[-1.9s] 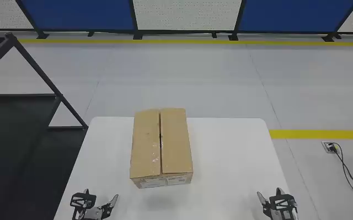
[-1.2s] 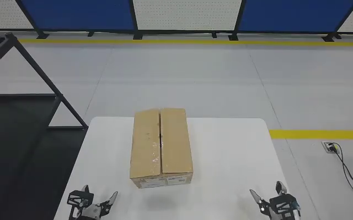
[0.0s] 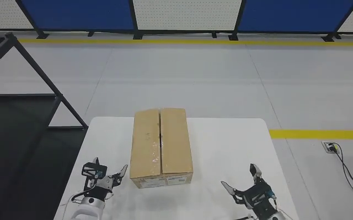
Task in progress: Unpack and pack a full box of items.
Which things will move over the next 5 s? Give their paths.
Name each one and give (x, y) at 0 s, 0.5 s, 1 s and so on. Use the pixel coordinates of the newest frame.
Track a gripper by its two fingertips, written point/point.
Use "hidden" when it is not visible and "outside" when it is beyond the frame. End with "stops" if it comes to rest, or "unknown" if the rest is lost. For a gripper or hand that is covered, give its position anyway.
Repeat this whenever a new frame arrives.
brown cardboard box: (162, 149) (164, 149) (169, 149) (171, 149) (171, 149) (171, 149) (171, 149) (172, 150) (175, 155) (178, 161) (180, 167)
left gripper: (97, 157)/(127, 164) (111, 160)/(136, 171) (121, 159)/(145, 171) (111, 160)/(138, 169) (96, 159)/(127, 166) (94, 161)/(125, 167) (93, 162)/(124, 168) (92, 161)/(124, 166) (90, 160)/(122, 164) (89, 159)/(121, 162) (89, 156)/(122, 159)
right gripper: (221, 181)/(252, 163) (211, 189)/(238, 166) (206, 190)/(232, 162) (199, 189)/(222, 159) (192, 181)/(208, 154) (188, 171)/(200, 149) (188, 163)/(195, 148) (190, 157)/(192, 154) (197, 162)/(198, 159) (203, 168)/(204, 164) (208, 176)/(209, 171)

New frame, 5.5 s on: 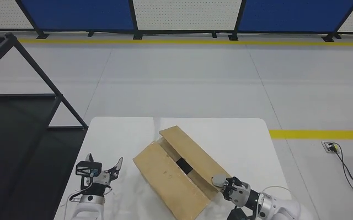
brown cardboard box: (181, 173) (182, 174) (182, 173) (182, 170) (182, 167) (184, 166) (187, 166) stops
left gripper: (90, 153)/(122, 157) (103, 146)/(132, 151) (113, 145)/(139, 153) (113, 150)/(139, 160) (114, 154)/(139, 167) (117, 159)/(142, 172) (121, 163)/(145, 177) (118, 160)/(143, 173) (111, 153)/(137, 164) (104, 146)/(131, 154) (114, 134)/(136, 145)
right gripper: (213, 183)/(214, 178) (216, 185)/(216, 174) (224, 199)/(243, 173) (223, 187)/(240, 163) (222, 174)/(237, 153) (228, 173)/(247, 152) (239, 169)/(267, 149) (246, 163)/(278, 146) (249, 161)/(283, 145) (252, 159)/(288, 144) (253, 160)/(291, 147)

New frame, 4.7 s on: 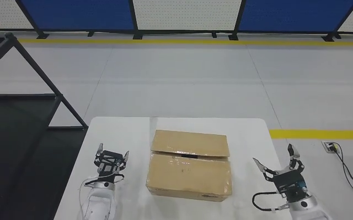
clear tape strip: (153, 131) (153, 131) (152, 131) (150, 130) (147, 131) (141, 135) (134, 142) (132, 147) (131, 153) (130, 159) (133, 160)
left gripper: (101, 143)/(129, 151) (122, 128)/(142, 141) (134, 124)/(153, 147) (136, 121)/(154, 144) (126, 121)/(146, 132) (115, 124)/(139, 132) (105, 132)/(131, 136) (94, 143)/(122, 142) (82, 150)/(112, 146) (70, 158)/(102, 151) (77, 157)/(107, 154)
right gripper: (253, 158)/(290, 144) (254, 161)/(291, 148) (257, 163)/(297, 152) (258, 163)/(299, 152) (255, 161)/(295, 149) (253, 160)/(292, 148) (252, 160)/(289, 146) (249, 158)/(286, 144) (246, 158)/(282, 143) (244, 157)/(279, 142) (243, 157)/(278, 141)

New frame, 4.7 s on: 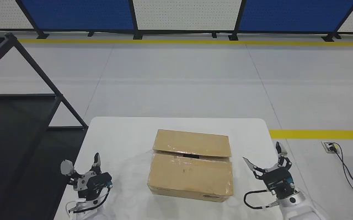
clear tape strip: (130, 161) (135, 160) (139, 158) (141, 156) (134, 150) (133, 152) (131, 154) (130, 156) (123, 152) (119, 152) (120, 148)
left gripper: (65, 161)/(98, 153) (86, 155)/(113, 155) (106, 150)/(129, 158) (118, 144)/(137, 157) (98, 136)/(121, 144) (93, 142)/(118, 148) (89, 148)/(114, 153) (86, 153)/(112, 156) (66, 156)/(97, 150) (57, 157)/(90, 148) (61, 155)/(95, 146)
right gripper: (243, 157)/(277, 141) (243, 157)/(278, 142) (243, 157)/(278, 142) (243, 157)/(278, 142) (243, 157)/(278, 141) (241, 155)/(276, 139) (240, 156)/(275, 139) (239, 155)/(274, 139) (238, 155)/(271, 138) (231, 156)/(264, 137) (203, 166)/(233, 139)

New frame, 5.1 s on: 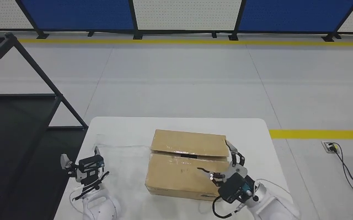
clear tape strip: (121, 147) (121, 148) (123, 149) (124, 154) (126, 156) (129, 157) (128, 157) (126, 156) (126, 153) stops
left gripper: (63, 154)/(97, 146) (67, 152)/(100, 143) (69, 151)/(101, 145) (72, 158)/(103, 154) (78, 158)/(107, 155) (84, 156)/(112, 155) (79, 157)/(109, 154) (70, 158)/(103, 150) (70, 153)/(105, 146) (65, 153)/(101, 145) (70, 152)/(105, 145)
right gripper: (197, 168)/(226, 140) (182, 173)/(207, 143) (173, 178)/(196, 146) (171, 179)/(193, 146) (171, 180)/(192, 147) (170, 181)/(192, 148) (165, 184)/(186, 151) (160, 183)/(179, 150) (147, 188)/(162, 155) (137, 183)/(152, 150) (122, 175)/(127, 150)

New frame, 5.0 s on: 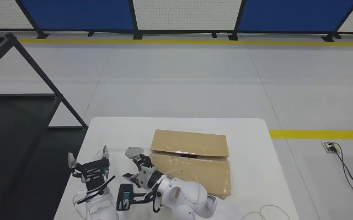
clear tape strip: (126, 152) (126, 152) (125, 152) (121, 150) (116, 151) (115, 151) (121, 151) (124, 150) (124, 147) (123, 146) (122, 145)
left gripper: (70, 152)/(105, 145) (70, 153)/(105, 146) (67, 154)/(103, 147) (65, 159)/(100, 151) (62, 163)/(97, 154) (62, 165)/(97, 157) (69, 163)/(99, 156) (78, 162)/(94, 159) (84, 167)/(106, 165) (95, 168)/(125, 168) (111, 166)/(139, 170)
right gripper: (122, 175)/(127, 150) (125, 159)/(125, 148) (123, 156)/(124, 152) (121, 153)/(122, 150) (124, 151)/(125, 148) (125, 150)/(126, 147) (125, 150)/(126, 147) (124, 149)/(125, 147) (122, 147)/(123, 145) (120, 145)/(121, 143) (118, 144)/(119, 142)

